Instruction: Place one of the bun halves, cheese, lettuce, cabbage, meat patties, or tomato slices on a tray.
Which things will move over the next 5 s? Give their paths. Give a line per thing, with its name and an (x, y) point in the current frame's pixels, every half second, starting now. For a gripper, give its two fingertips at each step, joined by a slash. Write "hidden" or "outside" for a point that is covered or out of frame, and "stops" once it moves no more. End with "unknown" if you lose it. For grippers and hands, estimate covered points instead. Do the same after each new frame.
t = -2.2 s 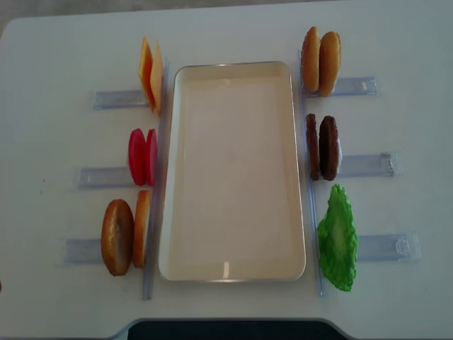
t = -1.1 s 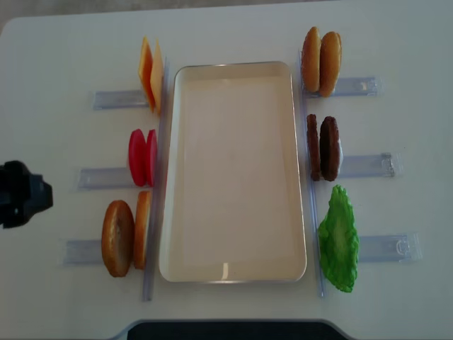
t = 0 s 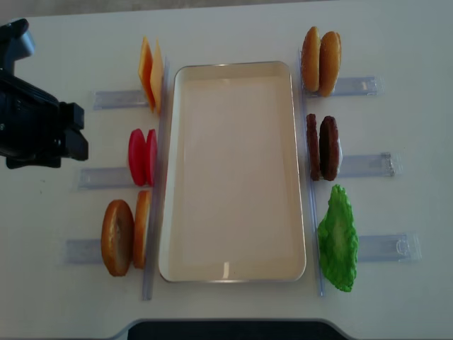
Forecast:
flat bun half: (142, 229) (142, 229) (142, 229) (142, 229) (142, 229) (140, 229) (146, 211) (144, 191) (142, 173) (220, 141) (252, 143)
black robot gripper: (87, 154)/(79, 155) (154, 192)/(130, 193) (155, 200)/(130, 200) (156, 208)/(130, 208) (158, 222)/(131, 221) (150, 227)/(131, 225) (149, 206)/(137, 206) (146, 184)/(135, 185) (144, 166)/(132, 167) (220, 135)/(210, 140) (247, 137)/(240, 143)

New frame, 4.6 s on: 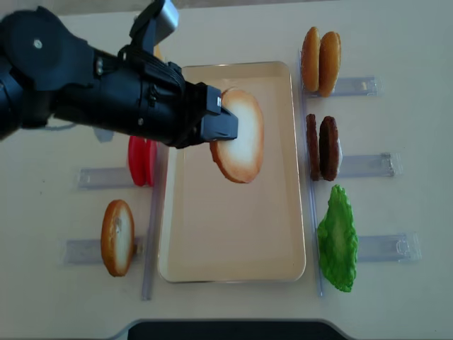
flat bun half: (237, 135) (255, 146) (247, 177) (240, 202) (240, 204) (239, 204) (238, 203) (237, 203) (236, 204) (236, 207) (236, 211)
black robot gripper: (236, 129)/(226, 135) (249, 140)/(243, 146) (244, 171)/(237, 176) (239, 196)/(233, 201) (238, 198)/(232, 203) (237, 198)/(231, 204) (236, 198)/(229, 204) (233, 191)/(225, 200) (228, 182)/(220, 193) (215, 166)/(206, 176) (199, 152)/(188, 161)

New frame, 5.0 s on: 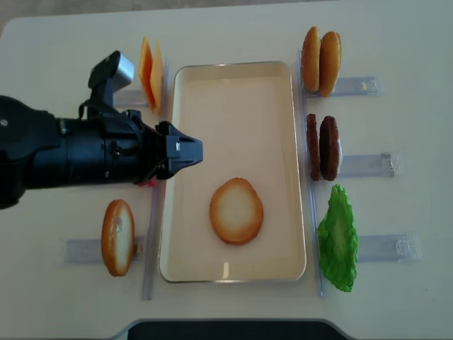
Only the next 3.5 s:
black robot gripper: (202, 152)/(193, 160) (153, 163)/(139, 168) (104, 174)/(85, 176) (78, 201)/(60, 203) (58, 233)/(45, 236) (38, 266)/(29, 269) (22, 281)/(15, 285) (7, 290)/(1, 295)

